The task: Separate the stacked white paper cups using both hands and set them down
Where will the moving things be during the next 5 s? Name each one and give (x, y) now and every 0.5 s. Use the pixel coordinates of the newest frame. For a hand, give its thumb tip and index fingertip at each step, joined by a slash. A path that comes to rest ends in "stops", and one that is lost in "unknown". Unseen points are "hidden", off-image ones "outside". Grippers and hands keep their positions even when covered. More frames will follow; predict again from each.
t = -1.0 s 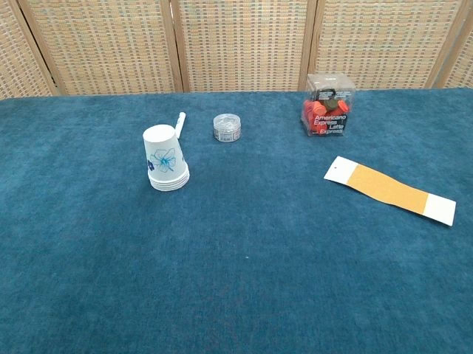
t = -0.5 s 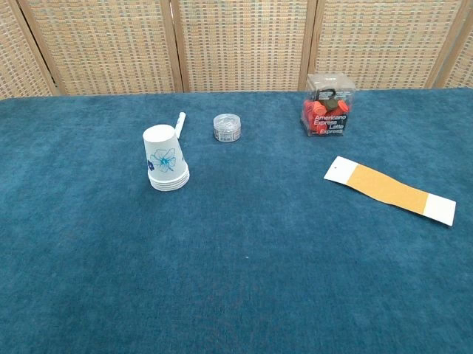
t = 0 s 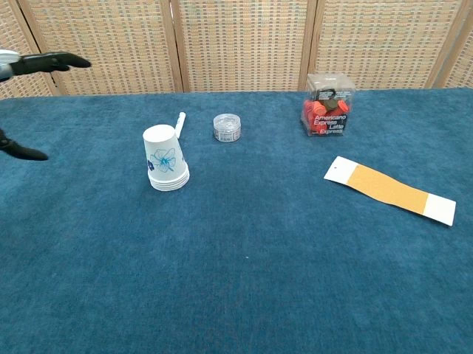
white paper cup with blue flower: (165, 156) (165, 156) (165, 156) (167, 151) (172, 107) (226, 90) (271, 84) (284, 85) (285, 101) (287, 93) (287, 93)
stack of white paper cups with green flower: (166, 160) (166, 160) (166, 160) (169, 156) (179, 112) (235, 93) (281, 87) (293, 87) (293, 103) (296, 91) (297, 91)
left robot hand: (47, 157)/(90, 65) (129, 154)/(164, 96) (153, 156)/(174, 123) (156, 152)/(170, 124) (154, 105)/(158, 78) (201, 83)/(200, 68) (245, 75)/(240, 67) (259, 76)/(251, 71) (262, 91)/(254, 86) (265, 97)/(256, 89) (265, 99)/(257, 91)
right robot hand: outside outside outside outside outside outside (415, 112)/(382, 46) (344, 103)/(312, 47) (319, 94)/(296, 53) (318, 77)/(299, 54) (319, 77)/(312, 64)

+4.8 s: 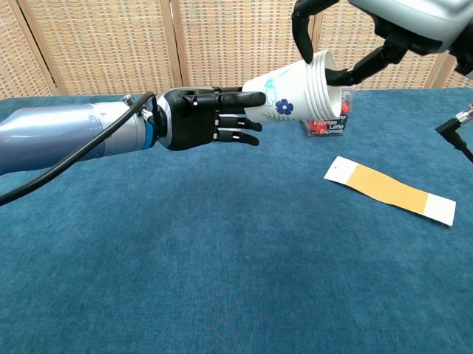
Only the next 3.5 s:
white paper cup with blue flower: (287, 92) (287, 94) (214, 89) (143, 88) (86, 119) (88, 142) (89, 151) (89, 151)
stack of white paper cups with green flower: (297, 90) (298, 93) (357, 103) (409, 118) (422, 163) (429, 194) (435, 221) (436, 233)
left robot hand: (265, 98)/(256, 91) (265, 100)/(257, 92) (193, 91)/(194, 75) (121, 88)/(130, 63) (69, 120)/(87, 91) (58, 131)/(82, 73) outside outside
right robot hand: (317, 75)/(309, 62) (321, 79)/(316, 67) (387, 87)/(384, 76) (442, 102)/(440, 93) (444, 148)/(438, 143) (414, 127)/(369, 65) outside outside

